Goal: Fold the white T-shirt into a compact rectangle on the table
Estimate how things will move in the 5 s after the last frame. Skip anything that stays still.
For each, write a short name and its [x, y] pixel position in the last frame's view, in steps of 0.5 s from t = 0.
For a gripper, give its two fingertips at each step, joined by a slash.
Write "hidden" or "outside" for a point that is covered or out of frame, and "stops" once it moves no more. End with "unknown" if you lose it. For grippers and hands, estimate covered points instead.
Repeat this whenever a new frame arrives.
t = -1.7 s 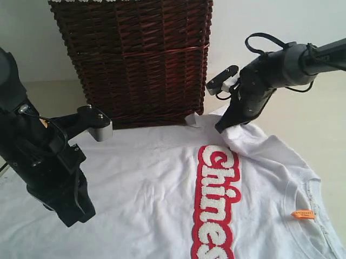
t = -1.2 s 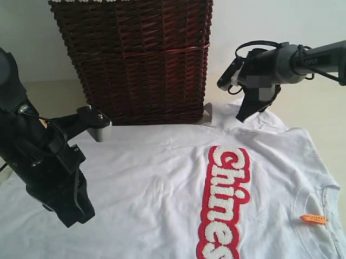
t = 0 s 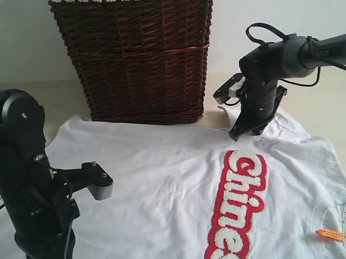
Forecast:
robot's left gripper: outside outside outside [63, 189]/[63, 189] [58, 191]/[58, 192] [56, 193]/[56, 193] [47, 195]/[40, 219] [51, 149]/[24, 196] [51, 159]/[21, 206] [54, 169]/[23, 210] [55, 170]/[27, 210]
robot's right gripper: [258, 134]/[258, 134] [239, 116]/[239, 116] [243, 111]/[243, 111] [280, 131]/[281, 131] outside [340, 191]/[340, 190] [308, 154]/[308, 153] [304, 132]/[304, 132] [292, 130]/[292, 130] [291, 130]/[291, 130] [293, 132]/[293, 131]

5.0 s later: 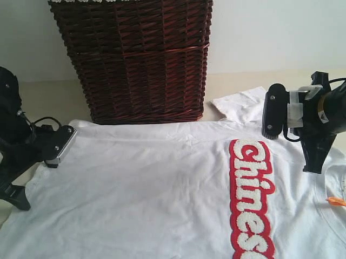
robot's right gripper: [293, 132]/[293, 131] [295, 133]/[295, 133] [296, 146]/[298, 123] [290, 155]/[295, 108] [300, 163]/[306, 112] outside/[343, 156] outside outside outside/[343, 180] outside/[341, 187] outside/[340, 189]

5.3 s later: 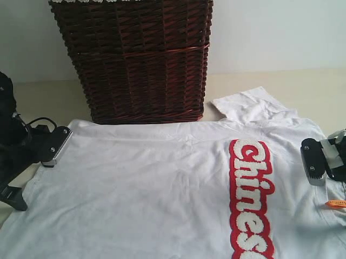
white T-shirt: [189, 193] [189, 193] [189, 193] [190, 193] [190, 192] [191, 192] [189, 186] [189, 186] [189, 186] stops
robot's left gripper: [51, 169]/[24, 210] [51, 169]/[24, 210] [51, 169]/[24, 210] [51, 169]/[24, 210] [51, 169]/[24, 210] [51, 169]/[24, 210] [51, 169]/[24, 210] [51, 169]/[24, 210] [52, 170]/[25, 211] [52, 170]/[27, 211] [47, 177]/[32, 203]
robot's right gripper: outside/[340, 190] outside/[340, 190] outside/[340, 190] outside/[341, 190] outside outside [336, 189]/[334, 184] [321, 176]/[320, 172] [339, 196]/[337, 192] [337, 197]/[336, 193] [336, 197]/[334, 193]

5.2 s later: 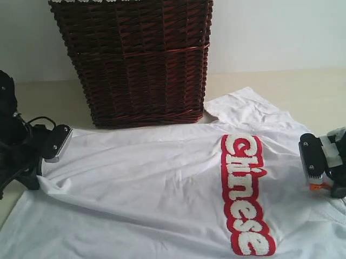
white T-shirt: [187, 189] [194, 160] [176, 124] [179, 162] [185, 182] [196, 176] [203, 172] [203, 172] [199, 174] [182, 180] [179, 184]
robot's left gripper: [37, 189]/[35, 193] outside outside outside outside outside/[6, 120] [21, 112]/[22, 112] [51, 175]/[51, 176] [61, 195]/[61, 195] [36, 214]/[36, 215] [38, 220]/[39, 220]
robot's right gripper: [335, 196]/[334, 192] outside outside outside outside [316, 90]/[340, 73] [308, 88]/[309, 88] [289, 139]/[290, 139] [291, 131]/[291, 131] [277, 169]/[277, 169] [282, 179]/[282, 179]

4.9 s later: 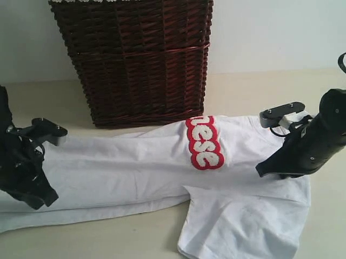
white T-shirt: [178, 183] [181, 191] [182, 194] [182, 194] [182, 194] [182, 194] [182, 193] [180, 192] [177, 191] stops
robot's left gripper: [41, 207]/[41, 207] [30, 234]/[30, 235] [43, 141]/[57, 149] [49, 113]/[67, 122] [49, 110]/[67, 119] [48, 108]/[67, 117] [48, 107]/[67, 116] [48, 106]/[66, 115] [46, 99]/[65, 108] [45, 96]/[64, 104] [46, 96]/[66, 104]
robot's right gripper: [281, 177]/[281, 177] [296, 199]/[296, 199] [258, 170]/[274, 155] outside/[258, 239] outside outside outside [250, 184]/[250, 182] [214, 154]/[215, 147] [218, 135]/[225, 112] outside/[259, 243]

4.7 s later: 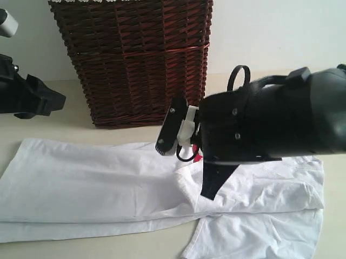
white T-shirt: [176, 190] [176, 190] [170, 189] [156, 184] [152, 182] stops
robot's right gripper: [222, 150]/[226, 138] outside/[255, 237] outside/[250, 258] [262, 201]/[261, 199] [220, 153]/[222, 130] [244, 174]/[243, 149] [236, 193]/[235, 193] [235, 198]/[235, 198] [237, 147]/[237, 147] [234, 190]/[233, 169] [242, 195]/[241, 175]

